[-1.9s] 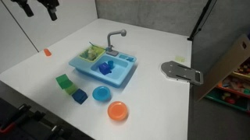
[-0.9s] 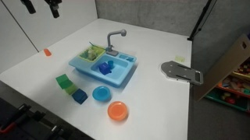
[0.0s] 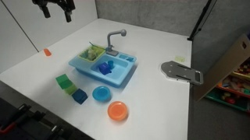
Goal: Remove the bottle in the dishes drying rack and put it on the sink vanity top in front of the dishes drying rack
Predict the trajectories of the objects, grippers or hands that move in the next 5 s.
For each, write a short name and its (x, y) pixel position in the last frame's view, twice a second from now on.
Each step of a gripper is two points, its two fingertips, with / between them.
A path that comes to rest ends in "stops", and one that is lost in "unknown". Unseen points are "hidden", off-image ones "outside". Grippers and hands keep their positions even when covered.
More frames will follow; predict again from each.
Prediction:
gripper: (68, 22)/(49, 19) (76, 24)/(58, 21) (82, 25)/(66, 22) (87, 28)/(72, 25) (88, 35)/(73, 32) (86, 40)/(72, 37) (88, 41)/(75, 37) (91, 40)/(80, 35) (92, 39)/(81, 35) (94, 43)/(83, 38) (95, 47)/(84, 43)

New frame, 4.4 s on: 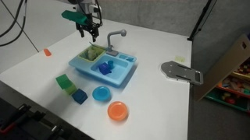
beige bottle: (92, 54) (92, 54) (92, 54) (92, 54) (91, 53) (90, 52) (88, 52) (86, 54) (84, 56) (83, 57) (84, 58)
gripper: (94, 41)/(83, 37) (94, 46)/(84, 42) (95, 49)/(85, 45) (93, 51)/(87, 48) (92, 50)/(89, 49) (89, 48)/(87, 47) (88, 47)/(85, 46) (84, 47)/(82, 46) (82, 52)/(79, 51) (83, 53)/(80, 52) (83, 54)/(80, 53)

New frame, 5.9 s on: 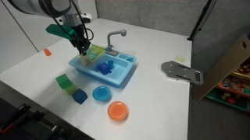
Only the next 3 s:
gripper: (85, 55)/(82, 54) (87, 56)/(80, 53) (89, 54)/(77, 50) (87, 50)/(75, 45) (81, 42)/(67, 36) (67, 39)/(53, 31) (50, 36)/(39, 26)

